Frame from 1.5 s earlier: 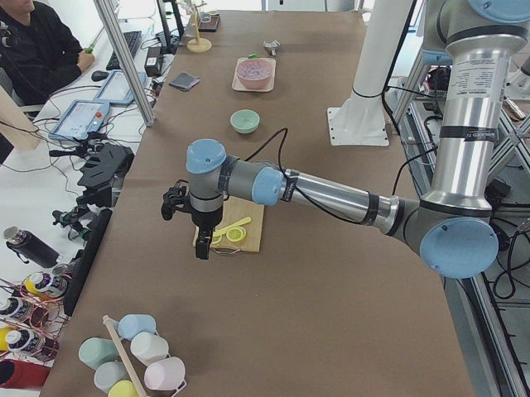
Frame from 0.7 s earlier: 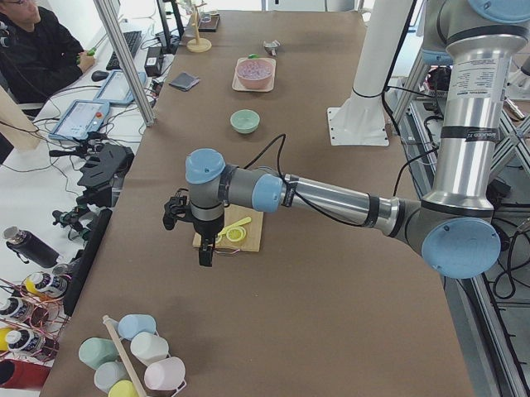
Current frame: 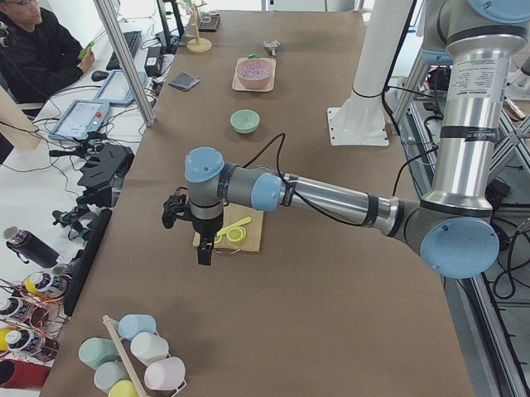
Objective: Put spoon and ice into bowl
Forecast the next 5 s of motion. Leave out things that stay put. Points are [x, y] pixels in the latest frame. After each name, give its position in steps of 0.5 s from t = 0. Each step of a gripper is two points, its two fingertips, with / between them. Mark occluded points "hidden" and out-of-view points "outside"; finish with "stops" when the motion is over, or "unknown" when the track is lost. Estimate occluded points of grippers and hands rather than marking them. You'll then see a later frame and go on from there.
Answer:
robot's left gripper: [207, 264]/[213, 237] [208, 265]/[213, 238] [208, 264]/[214, 238] [202, 251]/[209, 225] [184, 217]/[198, 195] [200, 193]/[212, 173] [216, 190]/[226, 173] [225, 194]/[233, 180] [226, 197]/[233, 185] stops
robot's right gripper: [273, 3]/outside [273, 3]/outside [273, 2]/outside [271, 2]/outside outside [261, 2]/outside [258, 6]/[255, 1] [255, 10]/[253, 5] stops

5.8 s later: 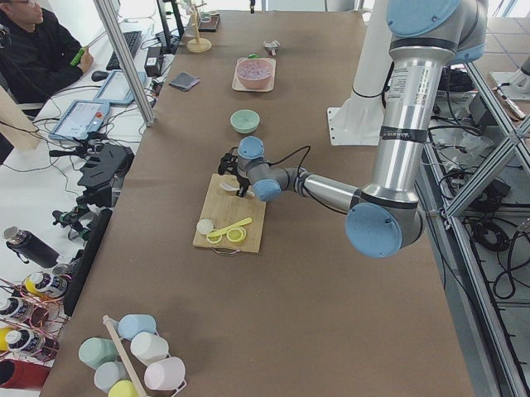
white spoon: [235, 189] [227, 172] [218, 155] [212, 142] stops
robot's left gripper: [242, 193]/[244, 190] [235, 174]/[237, 170] [225, 153]/[226, 149] [223, 147]/[224, 143] stops
robot's right gripper: [253, 12]/[252, 8] [251, 15]/[250, 11] [248, 38]/[247, 32] [248, 51]/[253, 46] [256, 59]/[265, 52] [263, 69]/[271, 61] [264, 74]/[271, 67] stops

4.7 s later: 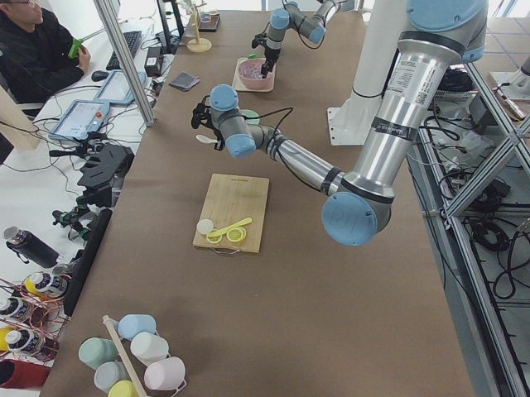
white spoon: [211, 141] [211, 141] [211, 140] [211, 140] [210, 140] [208, 138] [207, 137] [205, 135] [205, 132] [204, 129] [204, 127]
robot's left gripper: [222, 145]/[223, 142] [222, 145]/[223, 142] [222, 145]/[223, 141] [222, 145]/[223, 141] [221, 144]/[223, 141] [218, 144]/[219, 140] [217, 143]/[218, 140] [216, 141]/[218, 138] [216, 140]/[218, 137] [215, 137]/[217, 134] [215, 133]/[217, 130]
robot's right gripper: [265, 78]/[271, 71] [264, 78]/[270, 71] [263, 79]/[270, 72] [263, 81]/[269, 74] [262, 78]/[270, 72] [261, 72]/[270, 68] [257, 70]/[268, 67] [256, 77]/[267, 74] [259, 79]/[270, 76] stops

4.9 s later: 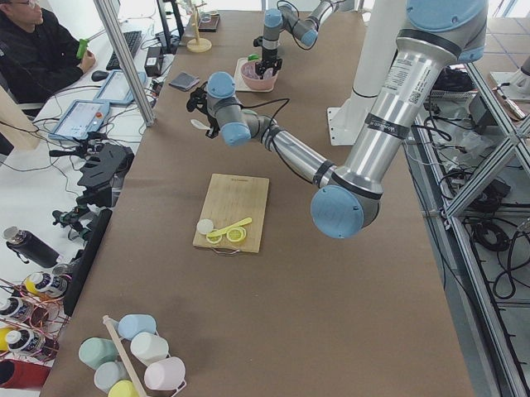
white spoon: [204, 127] [204, 126] [204, 124] [204, 121] [204, 119] [220, 118] [239, 118] [252, 118] hidden hidden hidden
clear ice cube: hidden hidden [268, 75] [266, 73] [264, 70] [256, 65] [248, 60] [242, 61] [241, 76] [240, 90] [244, 106]
robot's left gripper: [215, 134]/[217, 131] [216, 132]/[218, 129] [216, 132]/[218, 129] [216, 130]/[218, 126] [215, 126]/[217, 123] [231, 118]/[232, 115] [258, 118]/[259, 115] [262, 120]/[262, 117] [250, 123]/[252, 110] [222, 134]/[228, 117] [205, 147]/[214, 129]
robot's right gripper: [262, 80]/[274, 77] [264, 81]/[275, 78] [266, 84]/[276, 80] [269, 84]/[273, 83] [264, 74]/[268, 72] [255, 60]/[258, 59] [245, 54]/[248, 53] [243, 58]/[245, 57] [245, 67]/[247, 65] [241, 88]/[243, 86] [243, 110]/[244, 107]

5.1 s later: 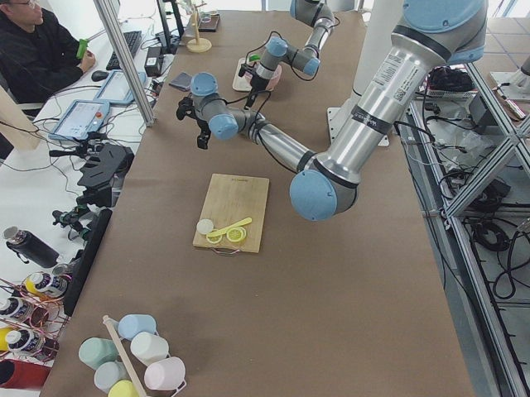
clear ice cube: [246, 110] [245, 115] [244, 119] stops
robot's left gripper: [205, 148]/[213, 130] [201, 154]/[210, 136] [188, 166]/[196, 147] [178, 193]/[188, 175] [185, 243]/[193, 217] [199, 269]/[203, 239] [212, 275]/[217, 247] [235, 272]/[238, 244] [247, 274]/[249, 245] [236, 267]/[238, 239] [229, 265]/[232, 238]
robot's right gripper: [245, 112]/[246, 109] [241, 103]/[243, 96] [231, 51]/[233, 43] [244, 17]/[245, 9] [261, 8]/[261, 1] [267, 8]/[268, 2] stops

